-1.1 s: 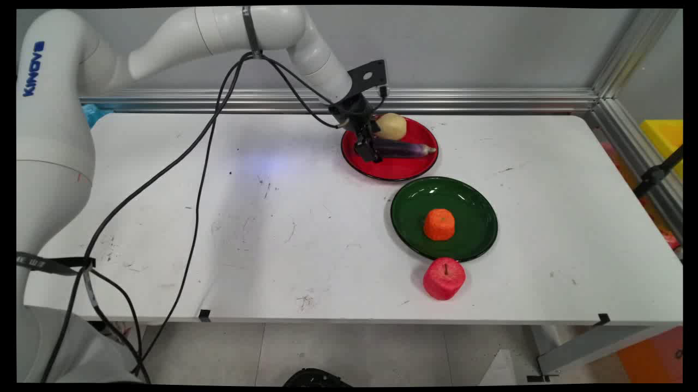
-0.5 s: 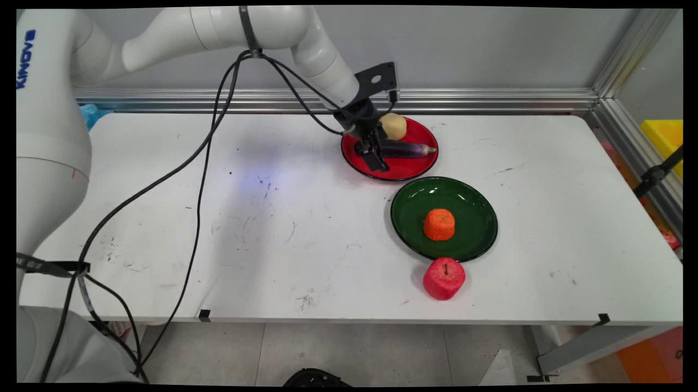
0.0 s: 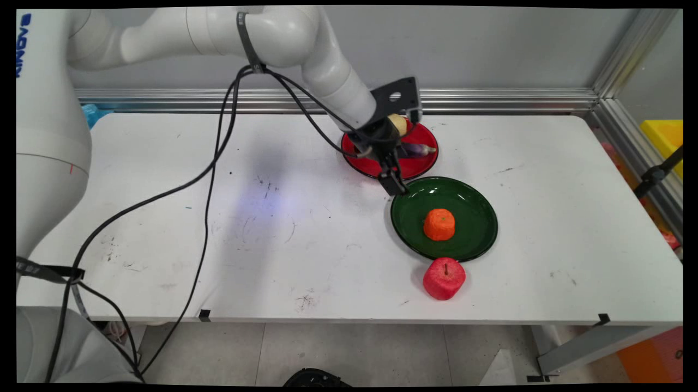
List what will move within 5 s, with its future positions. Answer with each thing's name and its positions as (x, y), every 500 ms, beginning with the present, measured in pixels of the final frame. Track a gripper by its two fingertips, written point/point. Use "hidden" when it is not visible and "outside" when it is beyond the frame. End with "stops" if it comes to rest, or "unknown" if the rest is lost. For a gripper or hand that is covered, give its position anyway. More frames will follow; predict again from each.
orange fruit: (438, 224) (438, 224) (438, 224) (438, 224) (439, 225) (442, 222) (438, 208) (424, 190) (410, 172) (401, 165) (397, 162)
robot gripper: (402, 194)/(404, 171) (430, 217)/(430, 192) (440, 234)/(440, 208) (439, 242)/(441, 215) (440, 243)/(442, 219) (444, 233)/(445, 215) (441, 219)/(442, 201) (427, 200)/(428, 183) (414, 181)/(415, 165) (403, 173)/(405, 157) (398, 171)/(400, 155)

